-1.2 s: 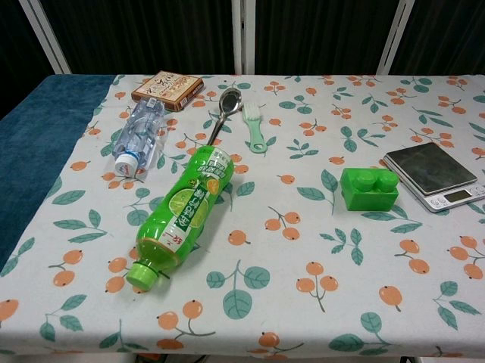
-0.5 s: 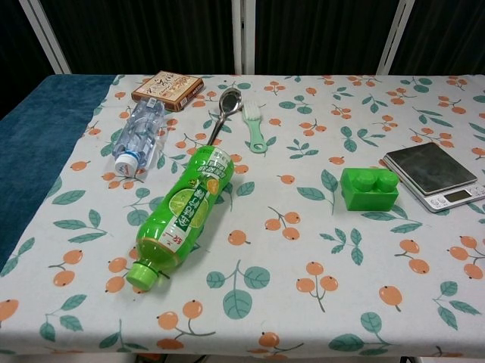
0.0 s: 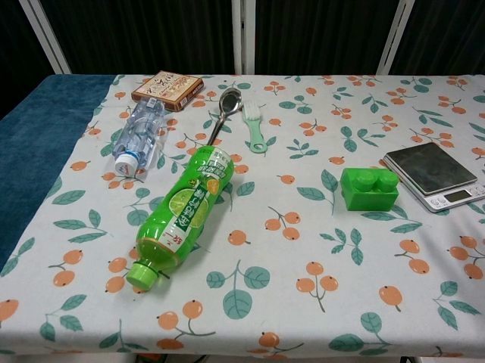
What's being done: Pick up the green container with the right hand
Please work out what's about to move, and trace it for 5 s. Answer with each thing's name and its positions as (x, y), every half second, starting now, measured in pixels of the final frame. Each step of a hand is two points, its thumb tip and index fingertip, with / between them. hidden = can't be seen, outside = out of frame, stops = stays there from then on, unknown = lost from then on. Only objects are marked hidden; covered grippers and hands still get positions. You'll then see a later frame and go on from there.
green toy block container: (369, 189) (369, 189) (369, 189) (369, 189) (369, 189) (369, 189) (369, 189) (369, 181) (409, 147) (439, 138) (445, 154)
black and silver robot hand: outside (483, 234)/(433, 172) (483, 239)/(417, 175) (483, 245)/(415, 180) (483, 221)/(416, 146) (449, 213)/(390, 130) (390, 217)/(340, 140) (365, 206)/(332, 152) (403, 173)/(380, 128) (439, 162)/(412, 120) (459, 176)/(419, 138)

